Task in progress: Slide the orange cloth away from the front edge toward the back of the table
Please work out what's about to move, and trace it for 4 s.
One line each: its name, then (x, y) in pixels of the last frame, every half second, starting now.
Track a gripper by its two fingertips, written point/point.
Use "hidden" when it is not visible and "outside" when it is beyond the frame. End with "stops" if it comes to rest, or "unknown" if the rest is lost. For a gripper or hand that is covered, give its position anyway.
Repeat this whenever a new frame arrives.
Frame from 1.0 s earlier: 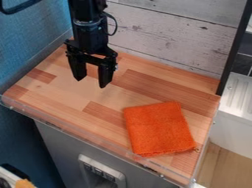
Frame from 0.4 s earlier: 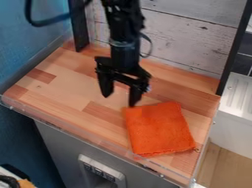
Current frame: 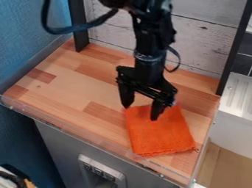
orange cloth: (158, 129) (158, 129) (158, 129) (158, 129) (158, 129) (160, 122) (162, 115) (161, 109) (159, 103)
black robot gripper: (126, 108)/(154, 120) (141, 118)/(164, 128) (151, 126)/(165, 133) (155, 131)/(161, 134) (156, 139)/(160, 140) (158, 131)/(163, 133) (160, 124)/(165, 126) (151, 110)/(161, 113) (135, 91)/(152, 97)

